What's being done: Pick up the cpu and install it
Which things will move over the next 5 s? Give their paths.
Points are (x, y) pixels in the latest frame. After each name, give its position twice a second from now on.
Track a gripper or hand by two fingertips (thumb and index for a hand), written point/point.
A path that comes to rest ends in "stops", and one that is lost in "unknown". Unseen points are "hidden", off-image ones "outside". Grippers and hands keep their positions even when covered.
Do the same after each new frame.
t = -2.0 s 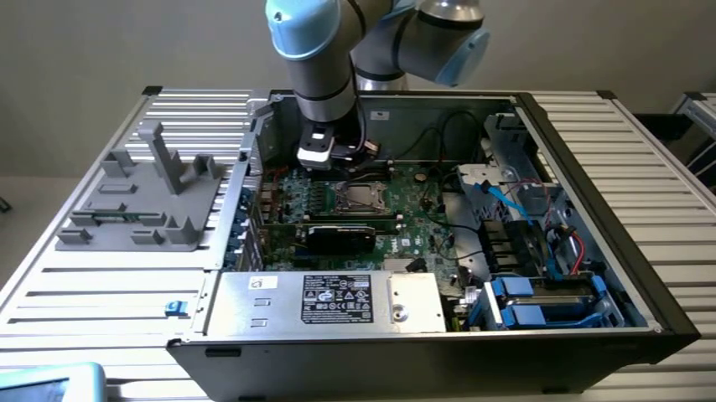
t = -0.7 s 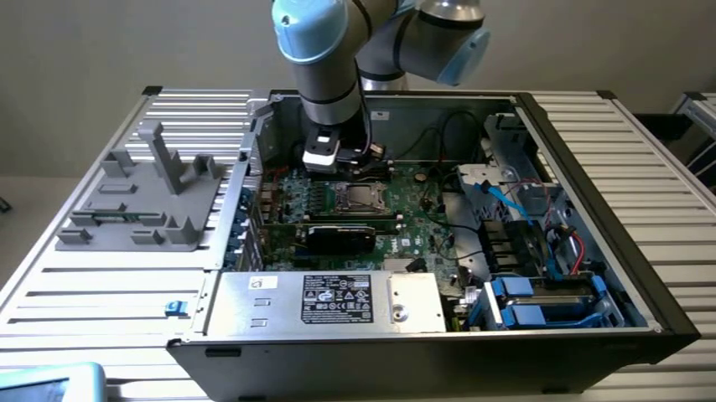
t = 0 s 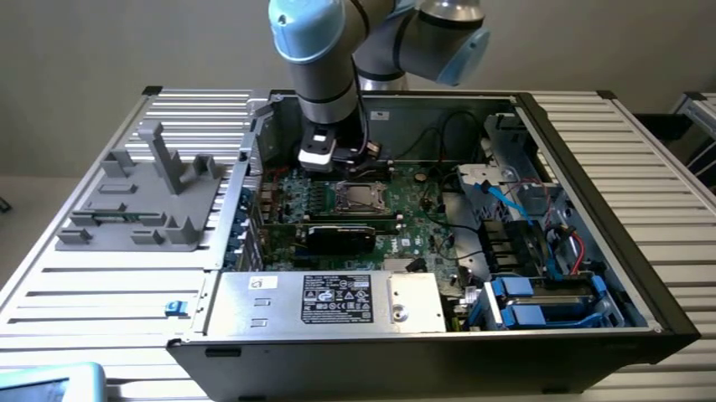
hand on the left: outside outside outside outside outside outside outside outside (107, 79)/(99, 88) (226, 40)/(219, 49) outside

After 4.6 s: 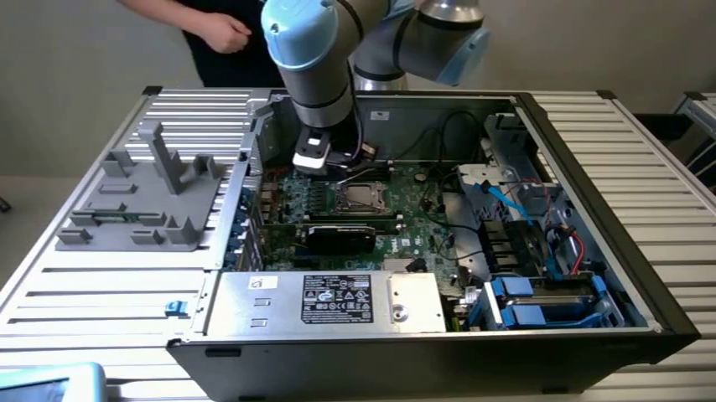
hand on the left: (249, 32)/(243, 41) outside outside outside outside outside (490, 40)/(493, 44) outside outside outside outside
hand on the right: outside outside outside outside outside outside outside outside (533, 77)/(536, 82) (465, 79)/(470, 83) (380, 82)/(388, 84)

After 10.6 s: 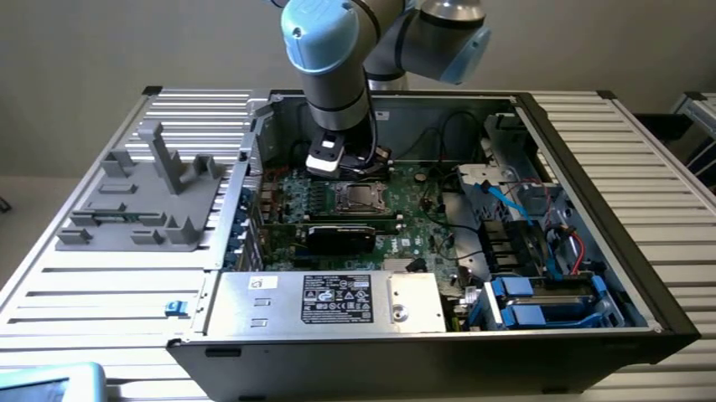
gripper: (357, 177)/(357, 177) (354, 177)/(355, 177) (346, 177)/(346, 177) stops

